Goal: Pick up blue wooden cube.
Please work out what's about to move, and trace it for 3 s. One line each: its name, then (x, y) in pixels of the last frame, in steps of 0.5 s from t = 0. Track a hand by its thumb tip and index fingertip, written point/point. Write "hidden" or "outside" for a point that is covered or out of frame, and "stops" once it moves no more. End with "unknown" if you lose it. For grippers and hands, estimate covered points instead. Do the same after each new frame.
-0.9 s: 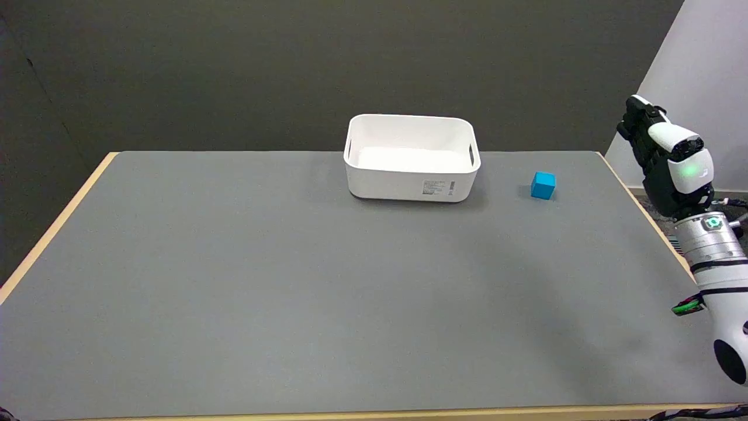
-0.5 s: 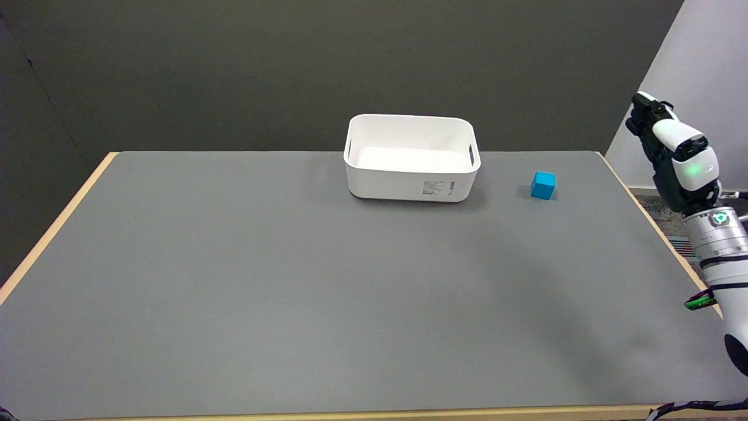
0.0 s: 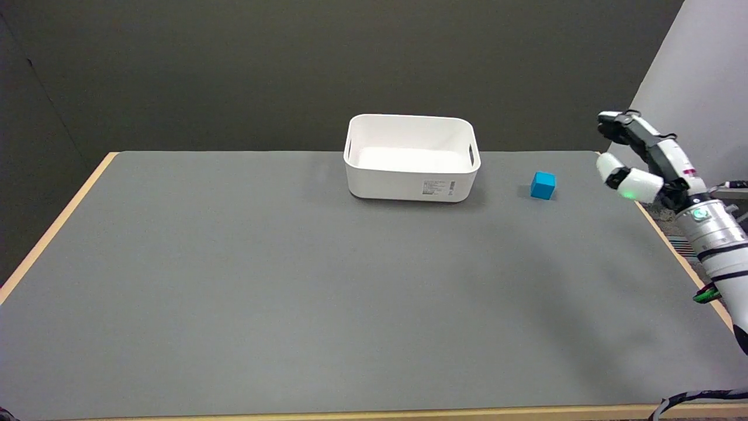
blue wooden cube: (543, 185) (543, 185) (543, 185) (543, 185) (541, 185) (526, 174) (494, 138)
white robot hand: (601, 158)/(601, 118) (579, 172)/(581, 135) (556, 185)/(562, 152) (538, 197)/(544, 166) (532, 199)/(536, 171) (513, 185)/(528, 157) (480, 151)/(496, 119)

